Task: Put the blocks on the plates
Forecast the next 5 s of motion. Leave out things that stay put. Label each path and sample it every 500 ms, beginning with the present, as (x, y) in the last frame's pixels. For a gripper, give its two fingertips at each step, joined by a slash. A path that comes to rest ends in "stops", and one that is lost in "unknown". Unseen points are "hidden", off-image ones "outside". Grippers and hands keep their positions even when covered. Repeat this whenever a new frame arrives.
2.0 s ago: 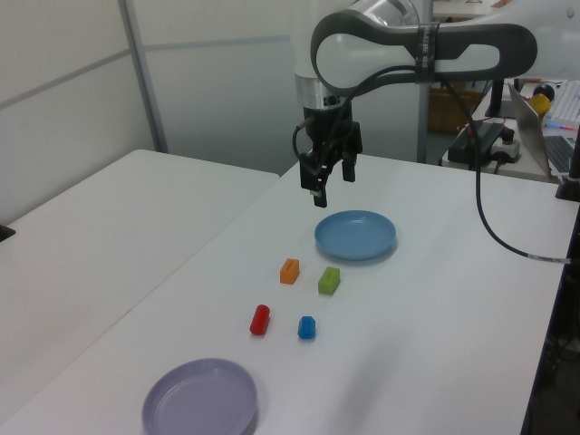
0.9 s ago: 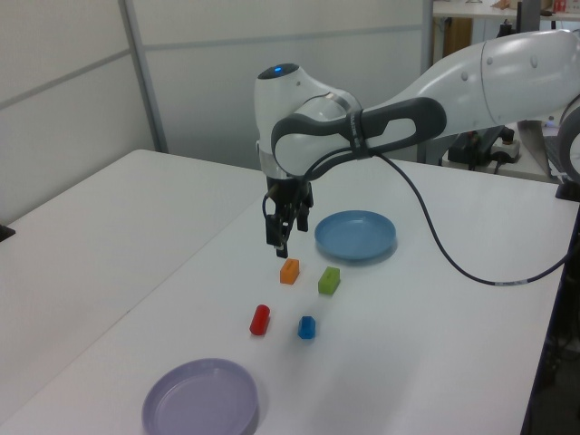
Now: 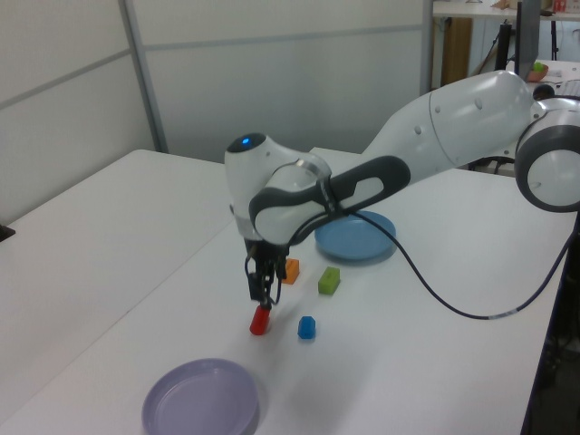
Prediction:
orange block: (290, 271) (290, 271) (290, 271) (291, 269) (292, 257) (321, 219) (355, 220) (356, 238) stops
gripper: (282, 279)/(268, 308) (308, 247)/(289, 271) (307, 252)/(288, 276) (305, 264)/(291, 282) (298, 263)/(287, 276) (327, 207)/(314, 217) (370, 223)/(358, 233) (369, 222)/(351, 239) (349, 241)/(334, 264) (343, 264)/(330, 287) (342, 269)/(329, 292)

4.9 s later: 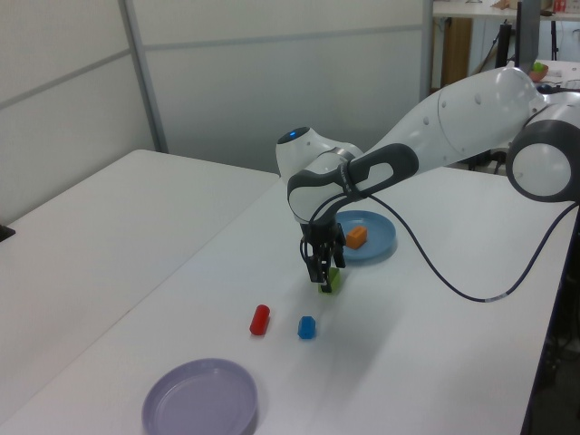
green block: (329, 280) (335, 272) (361, 236) (371, 230) (369, 240) stops
gripper: (342, 268)/(329, 290) (338, 271)/(329, 287) (365, 223)/(355, 237) (383, 230)/(373, 244) (382, 225)/(368, 244) (333, 249)/(320, 271) (271, 283)/(261, 311) (265, 303)/(256, 332) (264, 308)/(256, 329) (254, 291)/(246, 311) (266, 293)/(254, 321)

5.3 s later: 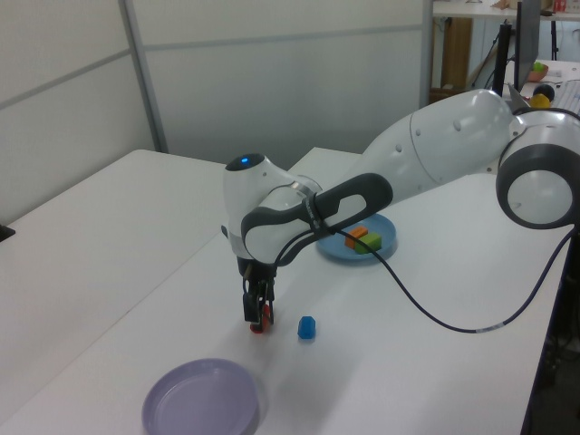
red cylinder block: (260, 318) (252, 318) (229, 350) (218, 398) (219, 400) (220, 400) (221, 400) (220, 400) (220, 400) (223, 400) (231, 399)
blue block: (307, 327) (307, 327) (307, 327) (307, 327) (307, 327) (307, 327) (307, 327) (307, 328) (291, 327) (253, 355) (214, 399)
gripper: (270, 301)/(259, 329) (265, 312)/(258, 332) (224, 347)/(215, 371) (223, 389)/(215, 419) (221, 361)/(207, 401) (276, 292)/(258, 325) (309, 304)/(300, 336) (320, 316)/(315, 339) (306, 323)/(304, 336) (253, 342)/(249, 357) (219, 395)/(212, 414)

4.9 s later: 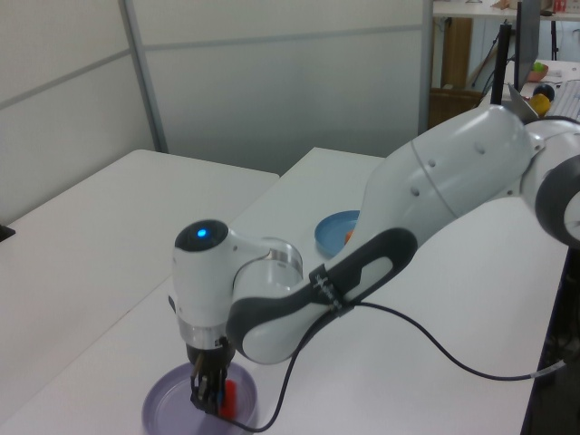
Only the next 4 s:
blue block: (214, 398) (208, 399) (201, 394) stops
gripper: (219, 393)/(212, 411) (213, 363)/(197, 397) (266, 272)/(244, 308) (340, 206)/(314, 233) (362, 185)/(334, 205) (363, 179)/(337, 200) (351, 180)/(327, 202) (340, 177)/(311, 202) (340, 167)/(310, 191)

